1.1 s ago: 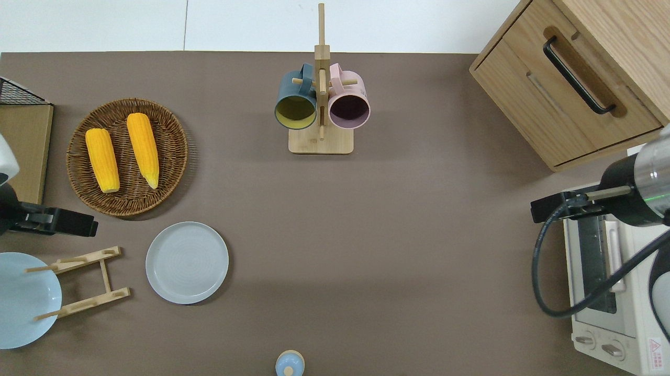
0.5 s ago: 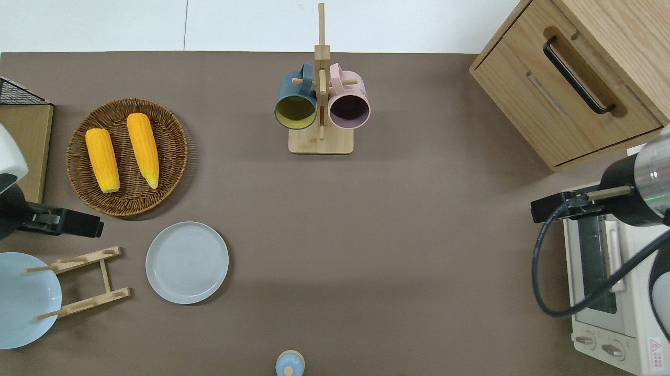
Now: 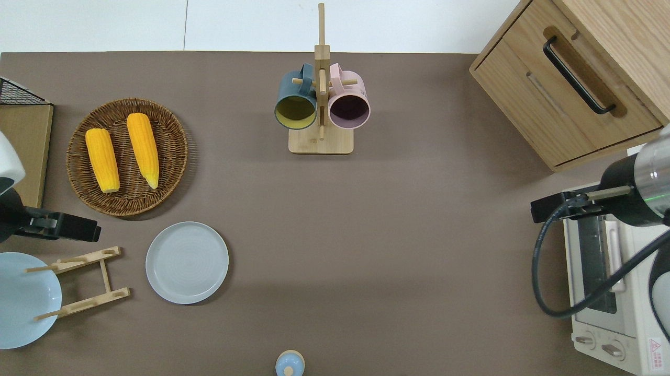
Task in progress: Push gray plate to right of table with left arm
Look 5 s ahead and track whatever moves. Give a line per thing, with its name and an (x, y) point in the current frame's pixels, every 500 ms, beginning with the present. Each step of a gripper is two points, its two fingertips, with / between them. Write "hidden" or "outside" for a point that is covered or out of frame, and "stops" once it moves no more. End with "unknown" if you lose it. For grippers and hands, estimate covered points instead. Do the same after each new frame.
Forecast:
gray plate: (187, 262) (187, 262) (187, 262) (187, 262) (187, 262) (188, 262) (190, 262) (192, 261) (219, 259) (259, 256) (316, 258)
robot's left gripper: (96, 235)/(39, 229) (118, 247)/(65, 244) (137, 252)/(91, 253) (152, 261)/(111, 264) (161, 264)/(122, 267) (169, 264)/(131, 268) (166, 265)/(140, 267) (157, 265)/(156, 265) (169, 264)/(168, 265) (226, 264)/(225, 264) (282, 269)/(281, 269)

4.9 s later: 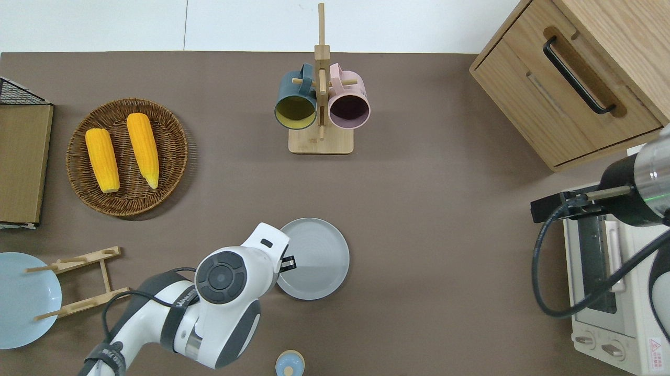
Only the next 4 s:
gray plate: (310, 258) (356, 257) (385, 257) stops
robot's left gripper: (275, 269)/(274, 269) (322, 269)/(321, 269) (350, 271)/(349, 271) (356, 271)/(354, 272) (356, 269)/(328, 278) (323, 259)/(282, 269) (259, 238)/(211, 244) (181, 223)/(128, 229) (120, 217)/(64, 215)

